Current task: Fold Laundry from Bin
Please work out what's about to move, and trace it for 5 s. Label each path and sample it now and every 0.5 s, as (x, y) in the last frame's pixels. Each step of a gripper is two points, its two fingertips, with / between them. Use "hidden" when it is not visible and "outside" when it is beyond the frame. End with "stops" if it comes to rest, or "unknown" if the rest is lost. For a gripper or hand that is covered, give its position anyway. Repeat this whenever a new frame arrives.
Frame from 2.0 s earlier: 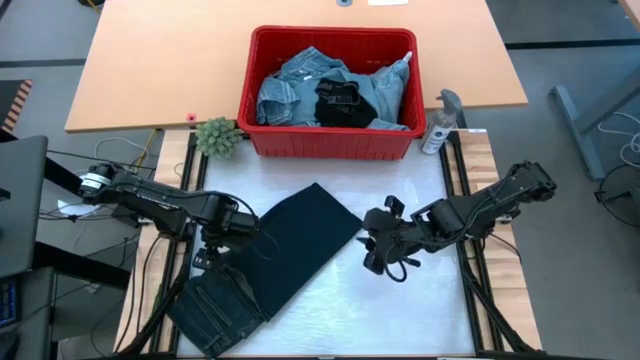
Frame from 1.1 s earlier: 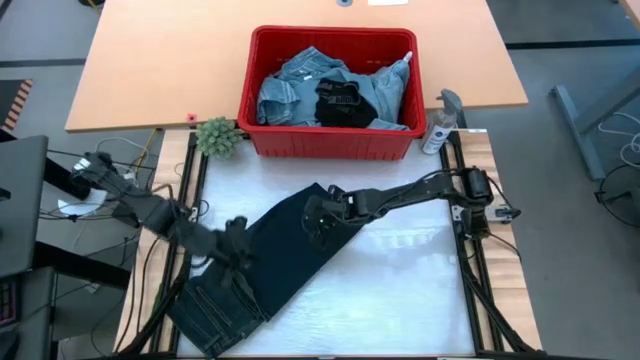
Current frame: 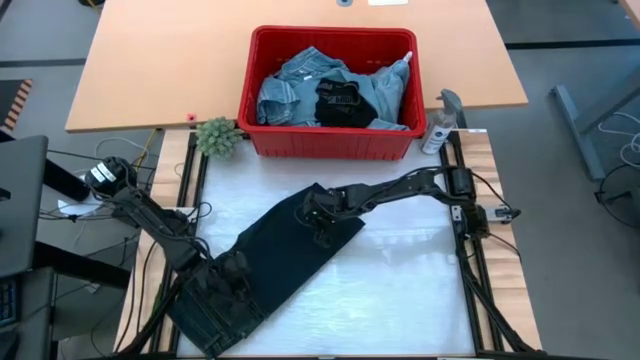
dark blue jeans: (264, 268) (275, 256) (282, 244) (289, 231) (297, 228) (305, 230) (323, 223) (325, 223) (329, 222) (335, 219) (339, 217)
robot's left gripper: (250, 291)/(250, 291) (245, 265)/(245, 265) (265, 245)/(265, 245) (267, 232)/(267, 232) (267, 226)/(267, 226) (278, 233)/(278, 233) (293, 219)/(293, 219) (330, 218)/(330, 218) (329, 234)/(329, 234) (341, 230)/(341, 230) (368, 227)/(368, 227)
robot's right gripper: (320, 222)/(320, 222) (339, 216)/(339, 216) (346, 200)/(346, 200) (378, 179)/(386, 173) (374, 198)/(385, 193) (381, 204)/(383, 203) (407, 203)/(408, 203) (408, 203)/(409, 203) (406, 208)/(407, 207) (402, 196)/(403, 195) (404, 191)/(406, 191)

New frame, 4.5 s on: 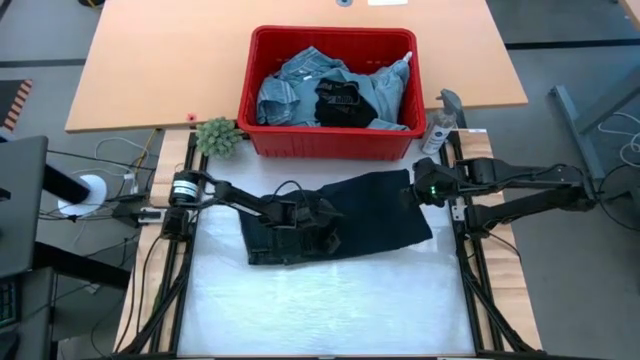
dark blue jeans: (335, 219) (339, 217) (342, 216) (343, 214) (342, 213) (342, 214) (343, 214) (346, 215) (355, 216) (349, 217) (341, 217)
robot's left gripper: (341, 230)/(341, 230) (368, 227)/(368, 227) (365, 220)/(365, 220) (362, 200)/(362, 200) (352, 196)/(352, 196) (349, 197)/(349, 197) (314, 224)/(314, 224) (303, 235)/(303, 235) (322, 235)/(322, 235) (329, 235)/(329, 235) (333, 233)/(333, 233)
robot's right gripper: (402, 196)/(403, 195) (404, 191)/(406, 191) (409, 192)/(410, 191) (409, 193)/(410, 193) (409, 196)/(410, 195) (410, 196)/(411, 195) (410, 196)/(411, 196) (410, 196)/(411, 196) (404, 194)/(405, 193) (375, 190)/(376, 190) (345, 195)/(346, 195)

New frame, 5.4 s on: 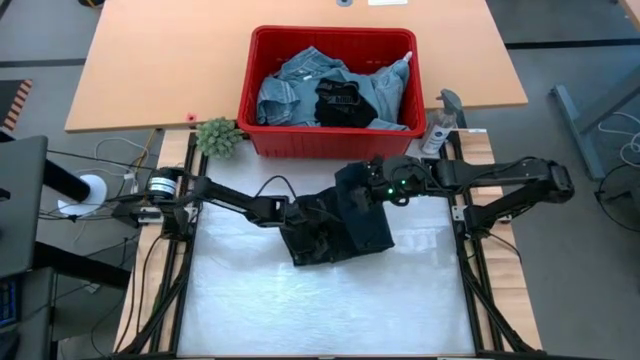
robot's left gripper: (334, 232)/(334, 232) (300, 234)/(300, 234) (295, 239)/(295, 239) (307, 243)/(307, 243) (319, 235)/(319, 235) stops
robot's right gripper: (342, 196)/(343, 196) (345, 198)/(345, 197) (345, 198)/(345, 197) (345, 200)/(345, 199) (337, 208)/(338, 208) (320, 222)/(321, 221) (316, 210)/(317, 209) (316, 214)/(320, 211) (315, 221)/(320, 215) (352, 191)/(352, 191) (380, 179)/(380, 179)

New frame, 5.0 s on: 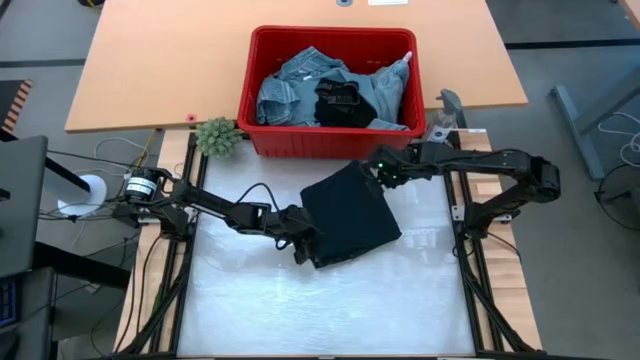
dark blue jeans: (350, 215) (345, 220) (338, 229) stops
robot's left gripper: (318, 238)/(318, 238) (319, 241)/(319, 241) (303, 242)/(303, 242) (314, 196)/(314, 196) (330, 235)/(330, 235) (323, 251)/(323, 251) (320, 249)/(320, 249) (319, 249)/(319, 249) (318, 248)/(318, 248) (324, 249)/(324, 249) (327, 260)/(327, 260)
robot's right gripper: (380, 179)/(380, 179) (364, 202)/(364, 202) (358, 208)/(358, 208) (357, 209)/(357, 209) (358, 209)/(358, 209) (353, 193)/(354, 193) (338, 196)/(338, 196) (329, 182)/(330, 181) (352, 230)/(352, 230) (361, 244)/(361, 244) (361, 244)/(361, 244)

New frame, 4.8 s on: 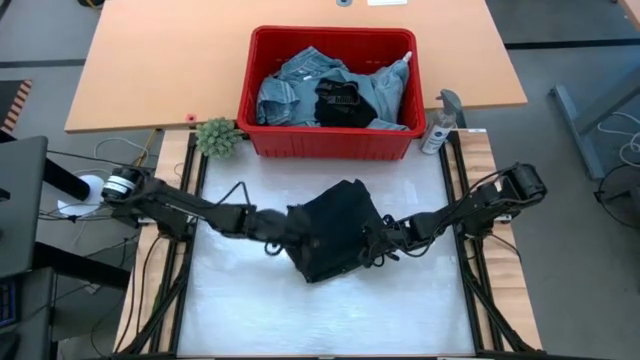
dark blue jeans: (337, 230) (335, 230) (334, 231) (332, 231) (329, 233) (327, 233) (326, 232) (326, 231) (327, 231) (337, 224) (364, 212)
robot's left gripper: (328, 244)/(328, 244) (337, 273)/(337, 273) (332, 282)/(332, 282) (326, 283)/(326, 283) (329, 277)/(329, 277) (305, 227)/(305, 227) (291, 220)/(291, 220) (295, 221)/(295, 221) (295, 223)/(295, 223) (295, 217)/(295, 217) (288, 216)/(288, 216)
robot's right gripper: (361, 244)/(361, 244) (361, 244)/(361, 244) (355, 243)/(355, 243) (340, 200)/(340, 200) (333, 205)/(333, 205) (333, 204)/(333, 204) (331, 202)/(331, 201) (324, 231)/(324, 231) (329, 262)/(329, 262) (335, 243)/(335, 243) (345, 231)/(345, 231)

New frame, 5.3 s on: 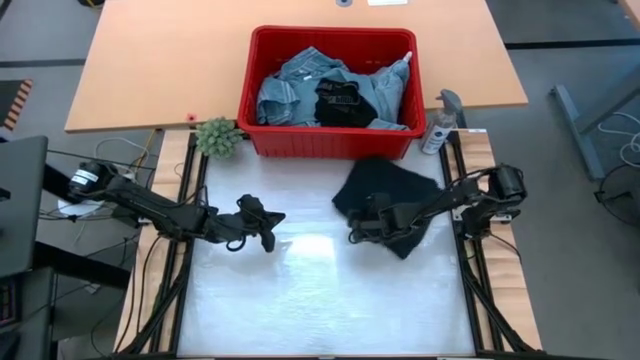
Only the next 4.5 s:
dark blue jeans: (388, 205) (404, 197) (405, 195) stops
robot's left gripper: (286, 215)/(286, 215) (285, 214)/(285, 214) (285, 213)/(285, 213) (286, 208)/(286, 208) (286, 205)/(286, 205) (287, 206)/(287, 206) (288, 210)/(288, 210) (301, 194)/(301, 195) (275, 86)/(282, 99) (294, 38)/(303, 47)
robot's right gripper: (372, 213)/(372, 213) (377, 226)/(377, 226) (419, 235)/(420, 235) (406, 224)/(406, 224) (429, 252)/(429, 252) (448, 240)/(448, 240) (453, 219)/(454, 219) (409, 208)/(410, 207) (377, 115)/(385, 108) (398, 70)/(412, 62)

